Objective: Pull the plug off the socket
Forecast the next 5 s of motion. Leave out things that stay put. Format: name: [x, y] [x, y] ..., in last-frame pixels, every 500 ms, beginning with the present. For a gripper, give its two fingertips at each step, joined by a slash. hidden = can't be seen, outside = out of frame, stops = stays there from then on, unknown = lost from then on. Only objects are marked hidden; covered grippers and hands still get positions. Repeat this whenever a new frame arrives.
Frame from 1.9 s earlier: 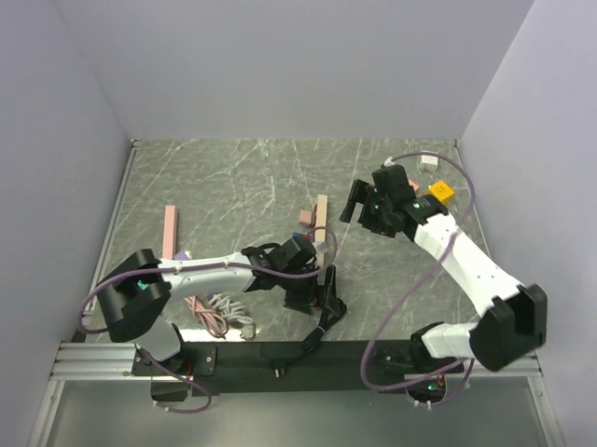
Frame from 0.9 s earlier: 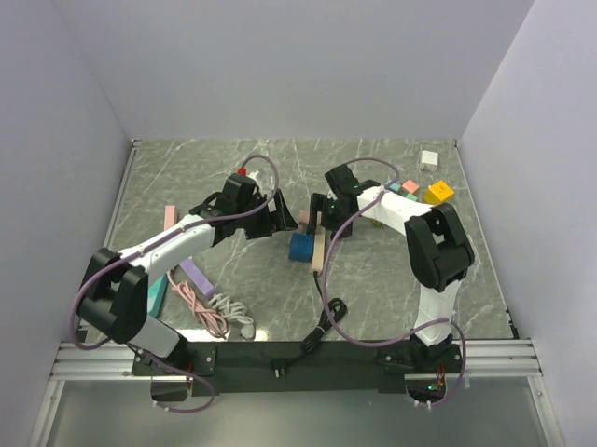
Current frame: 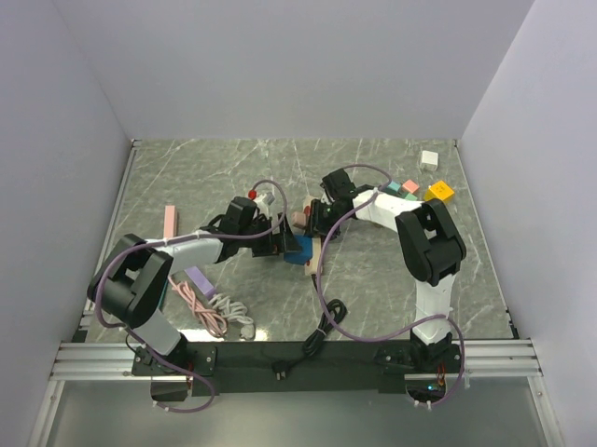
beige power strip with red sockets: [312, 236] [309, 239] [302, 244] [306, 247] [324, 249] [352, 257] [361, 258] [360, 260] [339, 261] [328, 262] [322, 264]
blue cube plug adapter: [298, 250] [296, 253] [288, 258] [279, 255] [268, 243] [306, 220] [337, 217] stops
small dusty pink plug: [298, 220] [296, 222] [289, 226] [293, 229] [312, 231] [342, 236] [353, 237] [349, 241] [327, 245] [314, 246] [308, 249]
robot's left gripper: [279, 252]/[301, 249] [292, 252]/[306, 248] [278, 258]/[293, 253] [275, 249]/[290, 244] [260, 245]/[275, 240] [294, 222]/[306, 214] [335, 219]/[350, 206] [304, 206]/[323, 192] [299, 243]/[319, 234] [310, 247]/[322, 243] [314, 247]/[321, 244]
robot's right gripper: [304, 240]/[313, 242] [303, 242]/[311, 244] [294, 250]/[302, 252] [300, 245]/[309, 247] [313, 246]/[322, 248] [346, 261]/[356, 265] [354, 260]/[364, 264] [354, 262]/[364, 266] [331, 264]/[341, 267] [318, 265]/[327, 267] [317, 264]/[326, 266]

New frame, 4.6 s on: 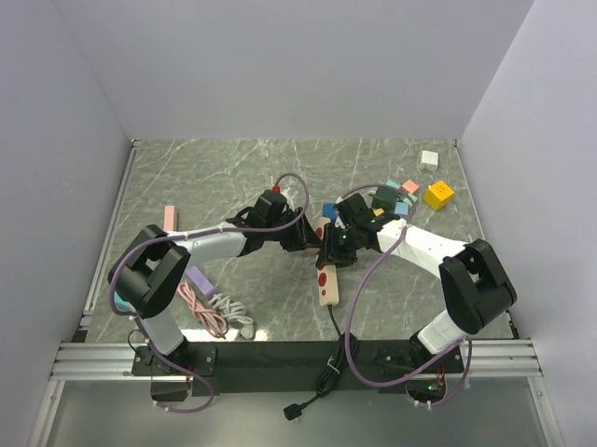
beige power strip with red sockets: [326, 262] [318, 266] [322, 267] [337, 264] [359, 259] [371, 263] [374, 261] [375, 259] [358, 253] [343, 246] [307, 243]
blue cube plug adapter: [334, 214] [334, 214] [334, 214] [334, 214] [336, 215] [353, 220] [370, 221] [384, 222] [384, 222] hidden [386, 225]
small dusty pink plug: [312, 246] [305, 251] [297, 247] [295, 233] [313, 209] [332, 224] [343, 225] [353, 226] [353, 226] hidden [353, 226]
small pale yellow plug: [378, 217] [378, 217] [378, 217] [378, 217] [378, 217] [378, 217] [389, 218] [400, 220] hidden hidden hidden
robot's left gripper: [316, 247]/[322, 244] [309, 249]/[316, 247] [299, 253]/[304, 250] [293, 232]/[299, 230] [313, 205]/[319, 202] [332, 222]/[339, 220] [364, 227]/[370, 224] [333, 217]/[353, 205] [329, 257]/[350, 257] [336, 268]/[355, 271] [305, 267]/[318, 267]
robot's right gripper: [317, 265]/[326, 267] [314, 267]/[323, 269] [309, 270]/[318, 272] [329, 266]/[338, 268] [351, 261]/[361, 264] [362, 263]/[372, 267] [368, 263]/[378, 267] [367, 261]/[376, 265] [350, 254]/[359, 259] [335, 246]/[343, 251] [331, 217]/[353, 232]

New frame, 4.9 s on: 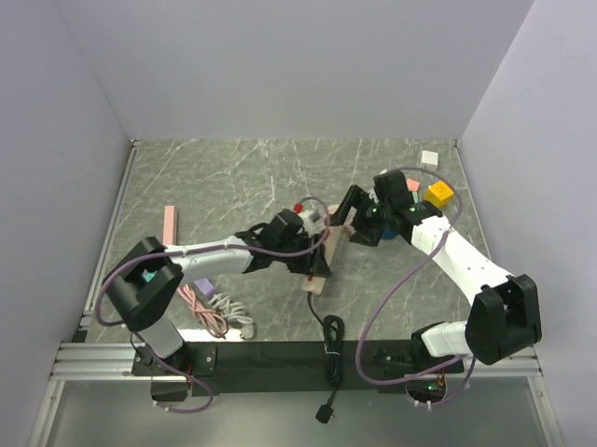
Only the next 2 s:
beige power strip with red sockets: [324, 250] [194, 203] [157, 207] stops
robot's left gripper: [317, 271]/[329, 272] [202, 222]/[214, 213] [164, 233]/[185, 213] [168, 208]/[191, 190] [186, 214]/[210, 204]
robot's right gripper: [328, 223]/[350, 238] [342, 205]/[365, 222] [346, 218]/[369, 233] [351, 223]/[375, 235] [372, 248]/[395, 259]

